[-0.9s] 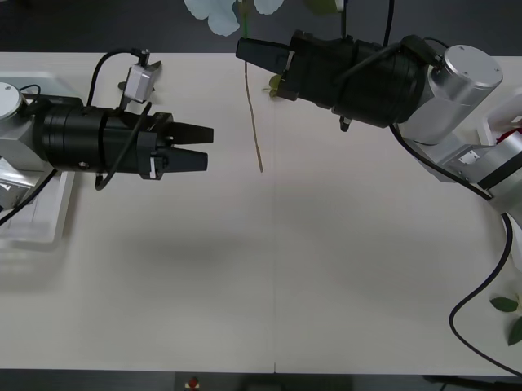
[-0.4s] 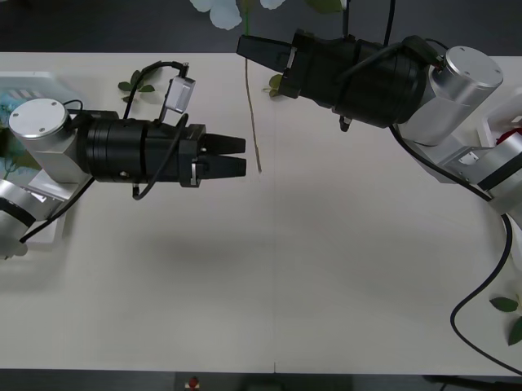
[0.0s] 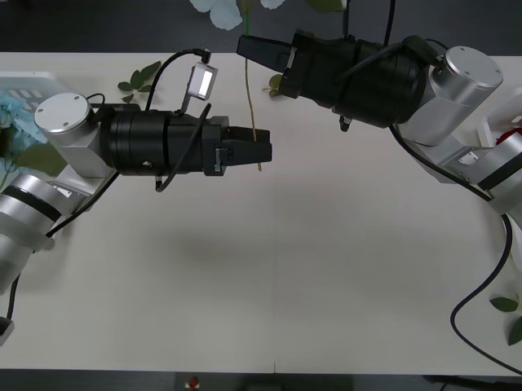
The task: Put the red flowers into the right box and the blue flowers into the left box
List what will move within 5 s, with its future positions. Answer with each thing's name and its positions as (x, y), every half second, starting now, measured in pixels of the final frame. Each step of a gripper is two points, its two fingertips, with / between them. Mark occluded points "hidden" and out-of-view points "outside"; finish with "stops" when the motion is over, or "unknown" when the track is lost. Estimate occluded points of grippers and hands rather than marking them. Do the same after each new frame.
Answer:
blue flower with stem: (250, 20) (250, 20) (250, 20) (218, 23) (185, 26) (129, 30) (42, 41) hidden hidden (9, 126) (8, 128)
left gripper: (270, 138)/(272, 152) (277, 137)/(279, 139) (277, 137)/(279, 138) (220, 131)/(221, 133) (163, 125)/(163, 127) (106, 116)/(105, 118) outside outside outside outside outside
right gripper: (240, 43)/(238, 46) (240, 43)/(238, 46) (240, 43)/(238, 46) (272, 47)/(269, 57) (304, 52)/(301, 68) (334, 70)/(334, 93) (354, 116)/(358, 142) (356, 130)/(360, 158) (352, 128)/(354, 154) stops

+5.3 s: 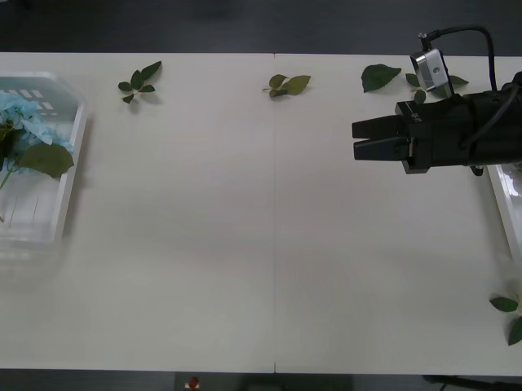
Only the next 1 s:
left gripper: outside (38, 128)/(34, 178) (154, 152)/(138, 213)

